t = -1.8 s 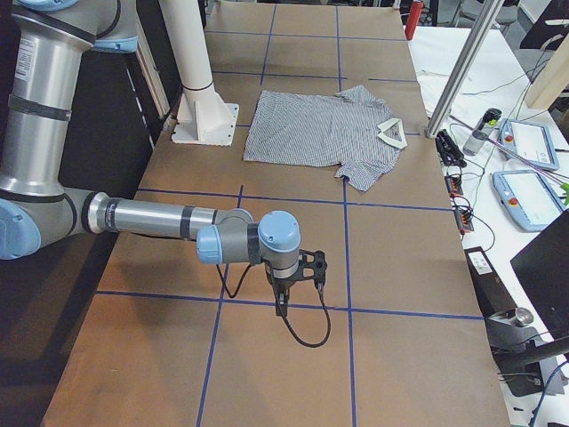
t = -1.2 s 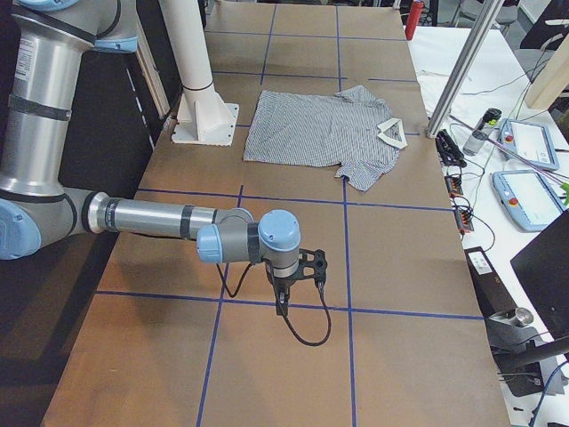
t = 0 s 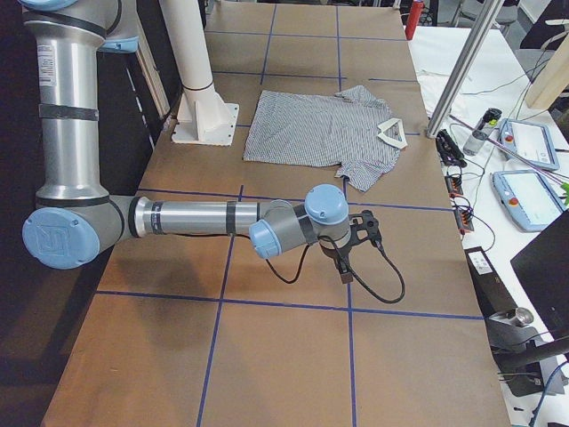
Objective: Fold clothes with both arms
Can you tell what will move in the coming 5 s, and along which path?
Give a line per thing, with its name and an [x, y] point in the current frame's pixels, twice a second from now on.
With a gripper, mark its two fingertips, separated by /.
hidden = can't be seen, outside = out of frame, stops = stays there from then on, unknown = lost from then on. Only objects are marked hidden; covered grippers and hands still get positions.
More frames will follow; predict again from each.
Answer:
robot's right gripper: [337, 247]/[346, 276] [359, 212]/[364, 239] [368, 173]/[368, 194] [367, 164]/[365, 179] [366, 172]/[364, 184] [366, 183]/[365, 193] [365, 185]/[365, 194] [364, 186]/[364, 195] [363, 188]/[362, 196] [364, 186]/[364, 188] [367, 176]/[367, 176]

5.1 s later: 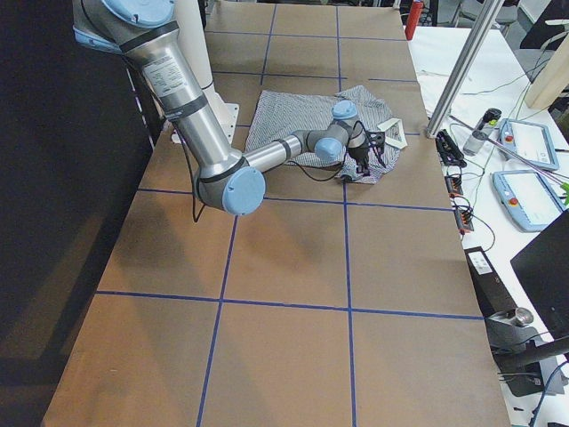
robot's left gripper: outside/[345, 2] outside/[345, 2] outside/[345, 2] outside/[345, 2] outside/[346, 2] outside/[347, 4] [361, 9]/[352, 15] [368, 35]/[361, 41] [366, 58]/[366, 64] [364, 76]/[365, 81] [363, 82]/[363, 88]
robot's right gripper: [367, 173]/[367, 174] [364, 146]/[364, 146] [365, 139]/[365, 139] [366, 133]/[366, 134] [373, 125]/[367, 134] [380, 122]/[375, 135] [378, 141]/[378, 158] [363, 174]/[366, 195] [358, 189]/[362, 212] stops

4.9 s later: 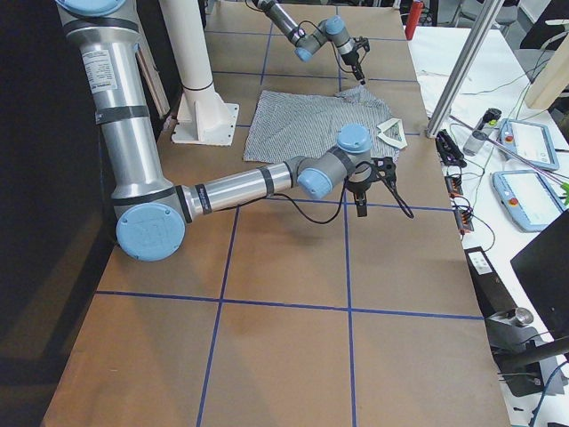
robot's left gripper: [363, 82]/[363, 87] [362, 84]/[363, 89] [361, 86]/[361, 91] [361, 89]/[361, 89] [364, 88]/[364, 88] [361, 100]/[361, 101] [357, 109]/[358, 110] [350, 97]/[349, 106] [332, 74]/[328, 84] [311, 67]/[307, 74] [285, 79]/[284, 87]
robot's right gripper: [358, 191]/[362, 215] [359, 191]/[362, 214] [359, 192]/[362, 216] [359, 192]/[362, 215] [359, 191]/[363, 214] [360, 191]/[363, 214] [360, 190]/[363, 214] [357, 178]/[359, 201] [327, 143]/[324, 164] [280, 124]/[271, 141] [269, 126]/[260, 142]

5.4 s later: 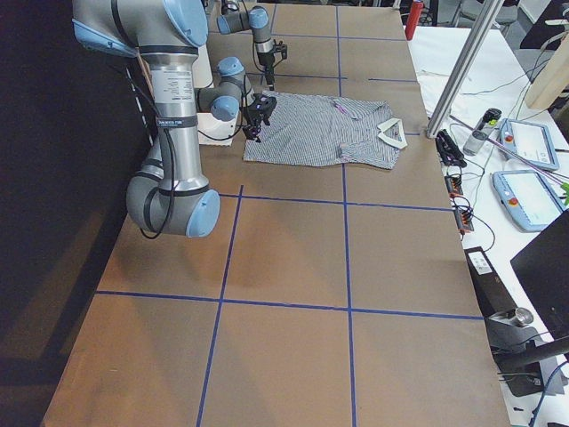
robot's right gripper: [268, 127]/[259, 142] [268, 127]/[260, 142] [268, 127]/[260, 142] [268, 127]/[260, 142] [268, 127]/[260, 142] [268, 127]/[260, 143] [268, 128]/[260, 143] [267, 130]/[258, 144] [260, 144]/[255, 151] [254, 148]/[249, 155] [252, 153]/[247, 160]

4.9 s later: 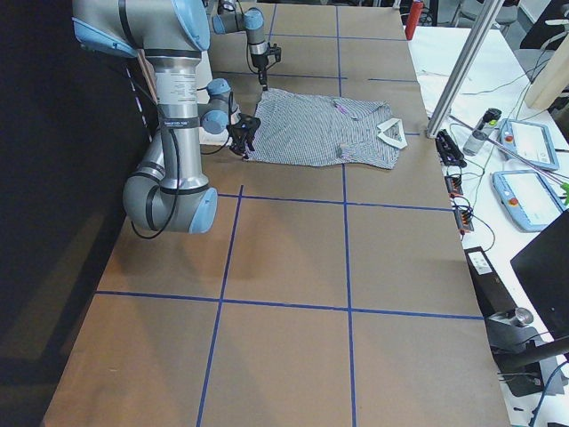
striped polo shirt: [323, 131] [323, 131] [323, 131] [321, 129] [319, 126] [322, 128] [326, 130] [330, 131] [334, 133] stops
robot's left gripper: [266, 92]/[266, 93] [266, 93]/[266, 93] [266, 93]/[266, 93] [266, 90]/[266, 90] [258, 60]/[258, 60] [272, 52]/[272, 52] [309, 56]/[309, 56] [334, 69]/[334, 69] [355, 84]/[355, 84] [360, 94]/[360, 94] [358, 92]/[358, 97]
robot's right gripper: [252, 152]/[247, 159] [250, 156]/[245, 163] [249, 157]/[248, 158] [250, 149]/[250, 149] [239, 121]/[238, 121] [246, 110]/[245, 110] [288, 114]/[288, 114] [330, 130]/[329, 130] [355, 150]/[355, 150] [359, 163]/[358, 163] [357, 166]/[355, 169]

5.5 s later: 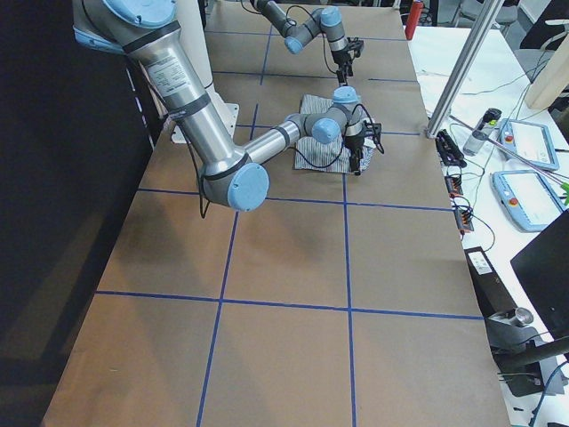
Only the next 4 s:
striped polo shirt: [335, 134] [335, 134] [335, 134] [335, 134] [334, 133] [332, 131] [337, 123] [346, 116] [354, 111]
robot's left gripper: [351, 79]/[346, 90] [331, 78]/[327, 88] [309, 94]/[308, 98] [304, 98]/[304, 102] [304, 100]/[304, 101] [316, 93]/[316, 93] [345, 82]/[345, 82] [375, 85]/[375, 85] [384, 80]/[384, 81]

